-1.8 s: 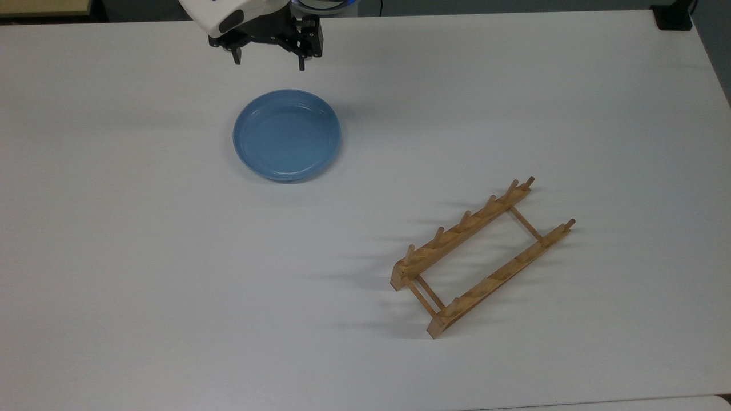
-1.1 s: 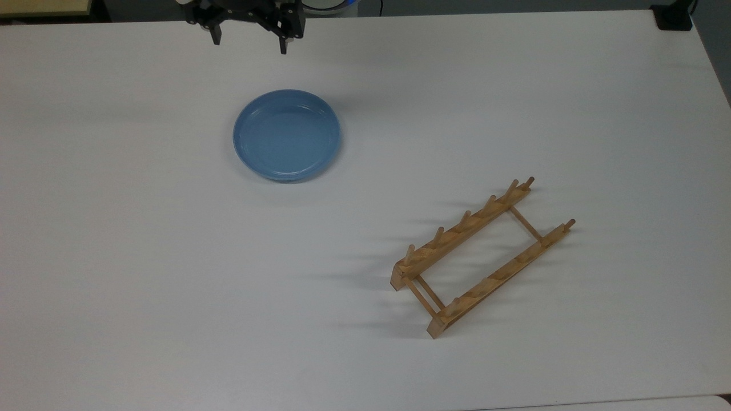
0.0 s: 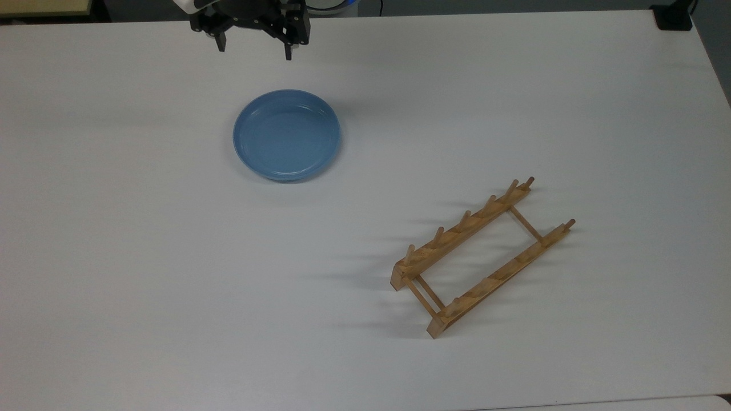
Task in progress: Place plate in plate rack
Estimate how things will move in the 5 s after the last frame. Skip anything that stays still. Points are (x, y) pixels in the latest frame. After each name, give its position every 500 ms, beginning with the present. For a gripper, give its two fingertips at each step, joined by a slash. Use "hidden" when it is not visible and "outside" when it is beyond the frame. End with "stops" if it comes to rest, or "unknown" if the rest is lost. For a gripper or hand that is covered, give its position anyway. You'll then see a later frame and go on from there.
blue plate: (287, 136) (287, 136) (287, 136) (287, 136) (287, 136) (287, 136) (289, 136) (291, 140) (291, 145) (284, 142) (267, 134)
gripper: (226, 47)/(286, 55) (219, 48)/(279, 57) (224, 87)/(279, 93) (219, 131)/(266, 119) (228, 147)/(263, 136) (230, 152)/(263, 142) (239, 155)/(255, 150) (243, 158)/(253, 155) (245, 157)/(249, 155) (232, 148)/(235, 147) (199, 120)/(203, 119)

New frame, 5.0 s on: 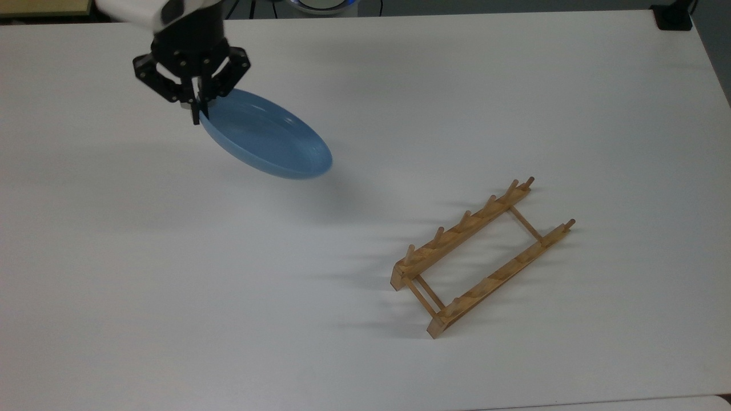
blue plate: (266, 134) (383, 163) (498, 154) (566, 157) (576, 174) (580, 177) (570, 182) (562, 184) (555, 190) (552, 193) (552, 195)
gripper: (200, 120)/(204, 119) (316, 125)/(321, 126) (468, 112)/(472, 113) (540, 100)/(543, 101) (544, 136)/(547, 138) (552, 136)/(555, 138) (546, 147)/(549, 149) (538, 144)/(540, 146) (533, 153)/(535, 155) (530, 156)/(532, 157) (523, 157)/(529, 162)

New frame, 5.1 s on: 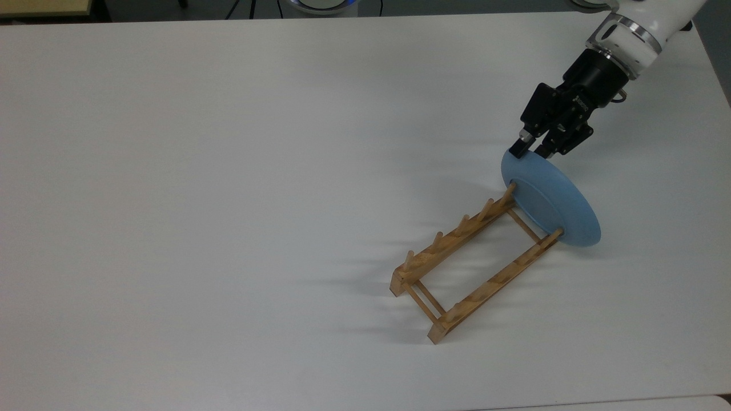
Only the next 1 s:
gripper: (518, 155)/(530, 165) (512, 152)/(533, 168) (543, 120)/(591, 135)

